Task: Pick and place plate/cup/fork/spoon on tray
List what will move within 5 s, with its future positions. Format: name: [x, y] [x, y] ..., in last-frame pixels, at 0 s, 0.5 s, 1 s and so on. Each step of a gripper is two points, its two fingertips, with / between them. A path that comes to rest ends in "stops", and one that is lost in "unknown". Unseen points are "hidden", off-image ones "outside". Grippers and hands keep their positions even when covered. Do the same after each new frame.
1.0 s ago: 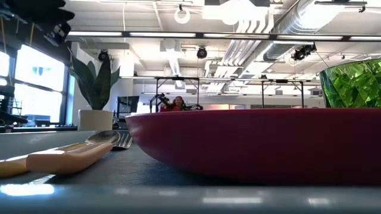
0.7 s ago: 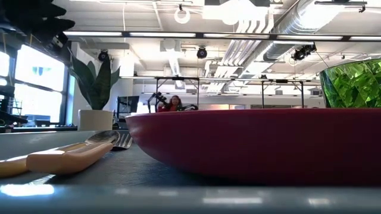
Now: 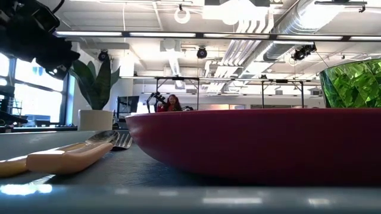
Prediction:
robot's right gripper: outside outside outside outside [318, 15]/[312, 26] [310, 25]/[303, 36] [304, 44]/[298, 54] stops

